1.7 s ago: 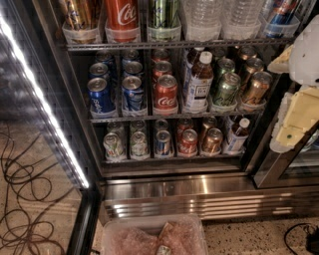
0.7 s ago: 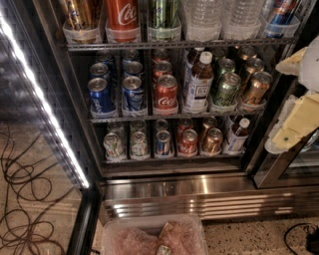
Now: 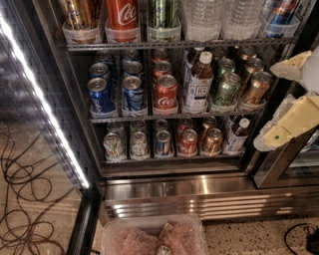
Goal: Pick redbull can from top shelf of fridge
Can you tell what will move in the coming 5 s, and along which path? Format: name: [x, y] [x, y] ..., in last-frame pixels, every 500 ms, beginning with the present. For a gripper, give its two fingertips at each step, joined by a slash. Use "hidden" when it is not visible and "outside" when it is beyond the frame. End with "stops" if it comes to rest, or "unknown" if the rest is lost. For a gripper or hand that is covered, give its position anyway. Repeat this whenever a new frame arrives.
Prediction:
yellow two-finger gripper: [256, 145]/[272, 69] [252, 142]/[281, 71] [247, 129]/[293, 69] [243, 116]/[301, 65] [241, 109]/[302, 60] [239, 84]/[306, 48] [239, 71]/[303, 42] [246, 58]/[292, 36] [254, 39]/[287, 23] [251, 28]/[288, 12] [255, 23]/[295, 9]

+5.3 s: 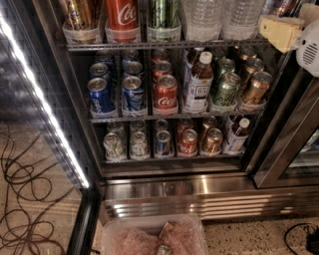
yellow two-finger gripper: [260, 22]/[301, 9] [257, 19]/[299, 6] [256, 16]/[298, 4] [256, 14]/[297, 2] [256, 11]/[297, 1] [260, 8]/[299, 0] [264, 6]/[301, 0] [263, 8]/[300, 2] [263, 10]/[300, 4] [262, 11]/[298, 5] [262, 9]/[295, 4]

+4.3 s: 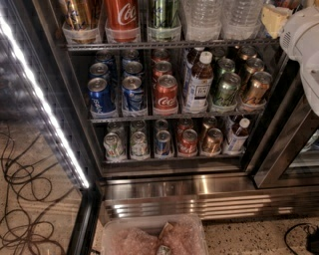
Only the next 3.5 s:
blue and silver Red Bull can: [283, 10] [282, 10] [281, 10] [281, 9] [285, 5] [289, 0] [278, 9] [282, 41]
yellow two-finger gripper: [262, 12]/[299, 5] [262, 10]/[296, 5] [262, 8]/[293, 4] [263, 6]/[291, 4] [269, 3]/[296, 2] [273, 0]/[301, 0] [255, 7]/[288, 0] [258, 41]/[292, 31]

